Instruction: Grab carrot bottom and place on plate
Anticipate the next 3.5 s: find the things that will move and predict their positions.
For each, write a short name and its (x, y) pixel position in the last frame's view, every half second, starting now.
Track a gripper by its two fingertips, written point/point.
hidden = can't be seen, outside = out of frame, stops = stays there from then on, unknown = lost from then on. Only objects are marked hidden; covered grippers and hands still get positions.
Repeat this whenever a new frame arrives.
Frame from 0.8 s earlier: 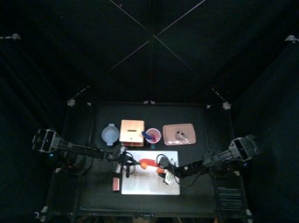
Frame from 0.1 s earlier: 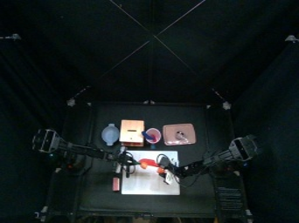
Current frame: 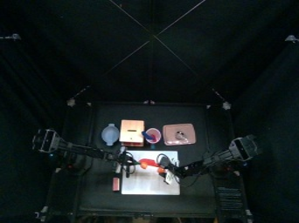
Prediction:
orange carrot bottom piece: (161, 170) (167, 156) (171, 144) (174, 137) (172, 138) (170, 140) stops
robot's right gripper: (159, 176)/(162, 168) (163, 160)/(168, 154) (168, 144)/(174, 140) (169, 140)/(175, 136) (168, 141)/(175, 135) (164, 144)/(171, 138) (162, 149)/(169, 142) (154, 163)/(158, 154)

